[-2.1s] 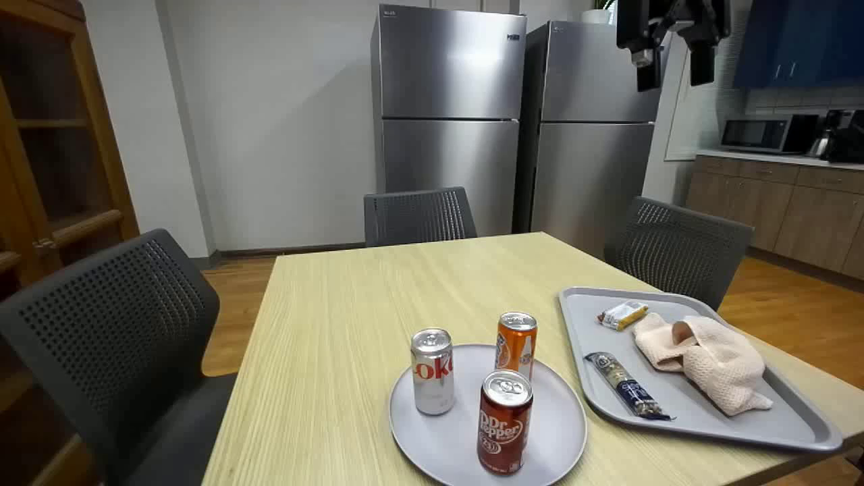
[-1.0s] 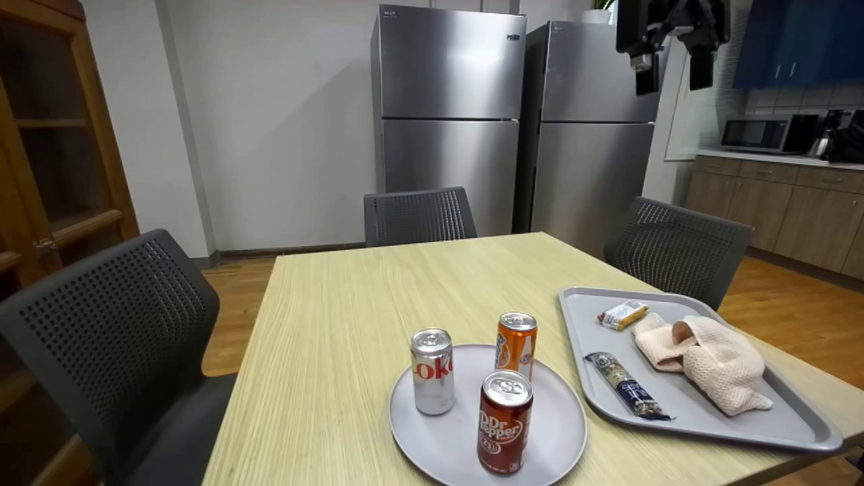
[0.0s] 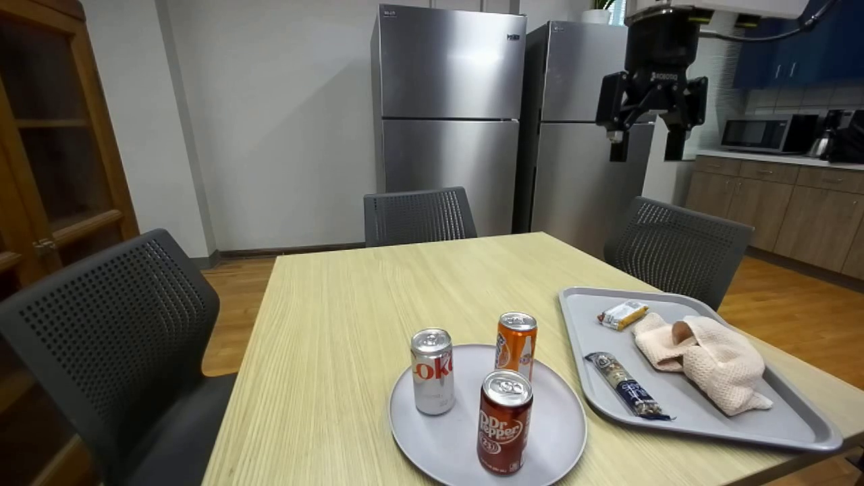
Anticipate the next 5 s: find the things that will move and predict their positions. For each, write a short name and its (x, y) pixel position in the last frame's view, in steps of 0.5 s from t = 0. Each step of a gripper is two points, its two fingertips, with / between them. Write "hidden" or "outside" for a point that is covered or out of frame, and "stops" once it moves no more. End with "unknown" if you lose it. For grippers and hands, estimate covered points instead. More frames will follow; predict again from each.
gripper: (670, 161)/(621, 163) (674, 187)/(621, 191) (699, 212)/(640, 217) (720, 234)/(655, 239) (739, 259)/(670, 263) (743, 283)/(673, 285) (743, 311)/(674, 309) (744, 326)/(676, 324) (734, 338)/(669, 335) (739, 350)/(674, 347) (742, 357)/(678, 354)

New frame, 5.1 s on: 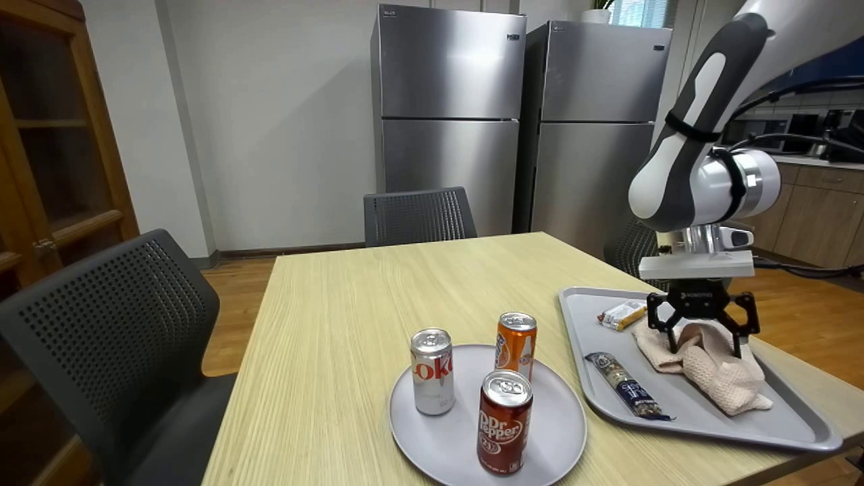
pale pink cloth: (705, 360) (703, 360) (693, 358) (659, 324) (622, 299) (582, 281) (552, 282) (536, 295) (535, 311) (537, 323) (537, 323)
gripper: (739, 358)/(679, 355) (710, 358)/(687, 356) (689, 346)/(682, 345) (663, 291)/(657, 290) (624, 254)/(618, 254) (584, 242)/(579, 242) (554, 245)/(549, 245) (534, 262)/(530, 262) (533, 280)/(527, 280) (544, 277)/(514, 278) (558, 263)/(512, 265)

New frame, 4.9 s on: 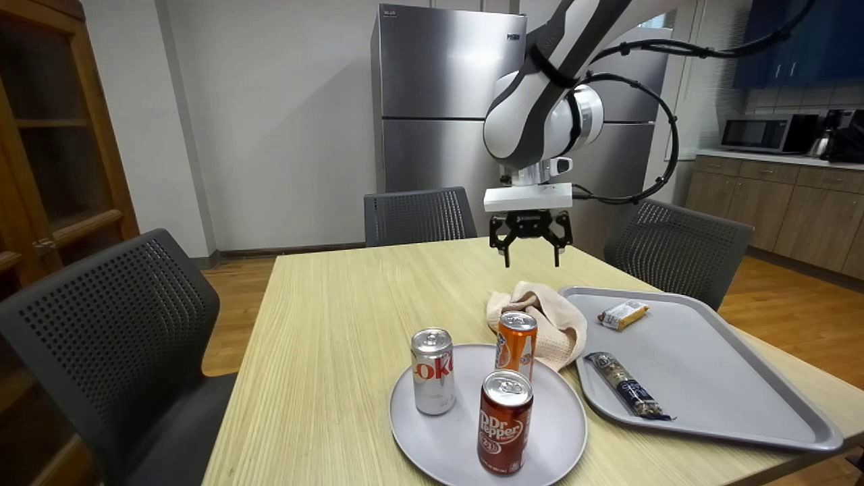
gripper: (556, 264)/(510, 267) (584, 253)/(535, 255) (628, 248)/(574, 251) (634, 247)/(579, 250) (629, 253)/(576, 251) (638, 261)/(586, 258) (638, 273)/(589, 268) (631, 290)/(586, 283) (640, 301)/(596, 292) (649, 312)/(605, 304) (651, 321)/(607, 313)

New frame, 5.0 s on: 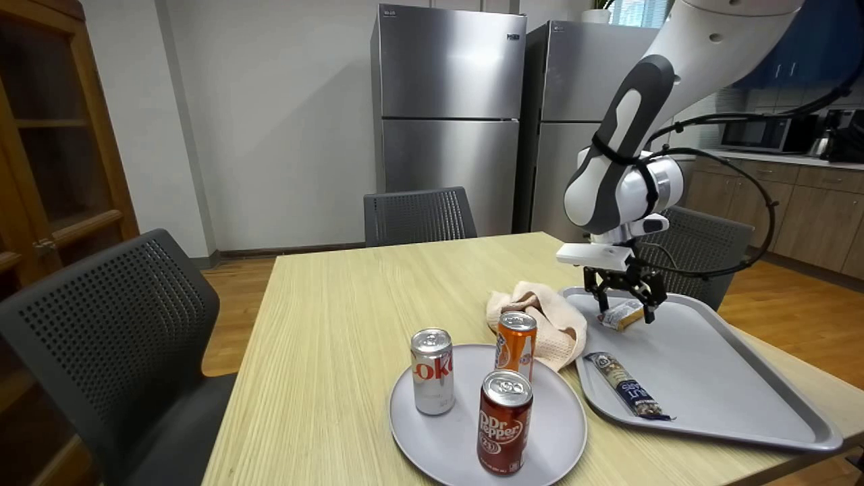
yellow and white snack bar: (622, 316) (623, 316) (625, 317) (617, 304) (594, 286) (560, 274) (524, 269) (487, 264) (457, 266) (437, 281) (417, 296)
gripper: (651, 321)/(607, 313) (637, 319)/(615, 315) (637, 319)/(618, 315) (629, 306)/(611, 302) (605, 289)/(588, 285) (572, 277)/(554, 274) (537, 266)/(520, 262) (499, 261)/(482, 257) (460, 265)/(443, 262) (433, 275)/(415, 273) (426, 294)/(408, 293)

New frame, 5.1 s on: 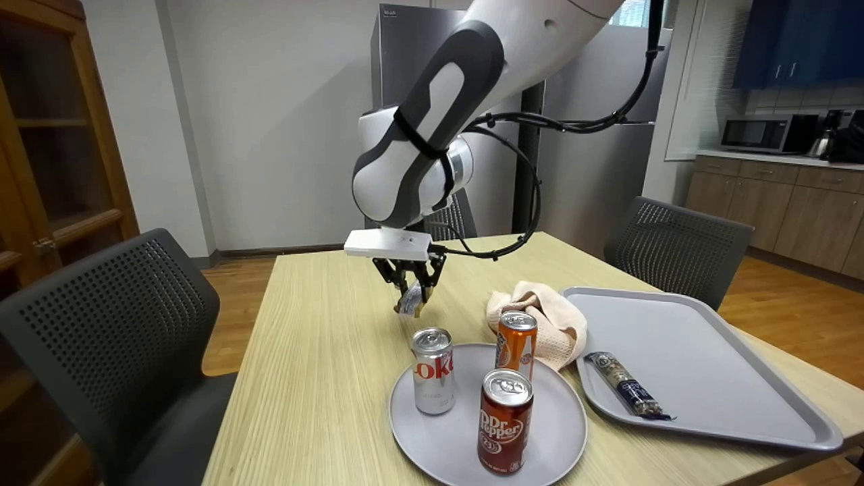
yellow and white snack bar: (412, 300) (408, 314) stops
gripper: (425, 300)/(407, 299) (424, 312)/(404, 312) (433, 289)/(394, 289) (450, 264)/(411, 261) (477, 245)/(438, 241) (512, 237)/(472, 234) (552, 237)/(510, 234) (584, 243)/(541, 242) (609, 252)/(564, 255) (619, 259)/(573, 263) (619, 260)/(573, 263)

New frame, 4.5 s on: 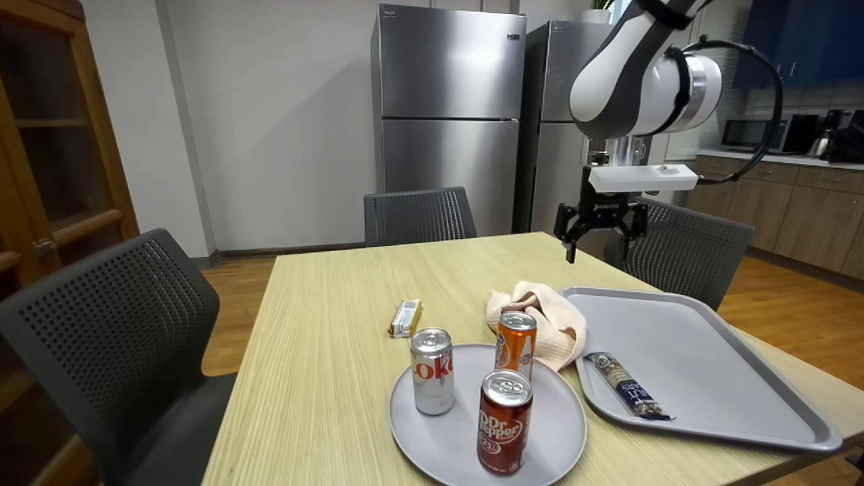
gripper: (619, 259)/(573, 263) (619, 260)/(573, 263) (616, 270)/(569, 272) (624, 286)/(575, 288) (647, 311)/(594, 314) (658, 336)/(601, 338) (668, 355)/(607, 355) (681, 375)/(619, 375) (680, 391)/(617, 392) (669, 395)/(618, 394) (647, 393)/(626, 392)

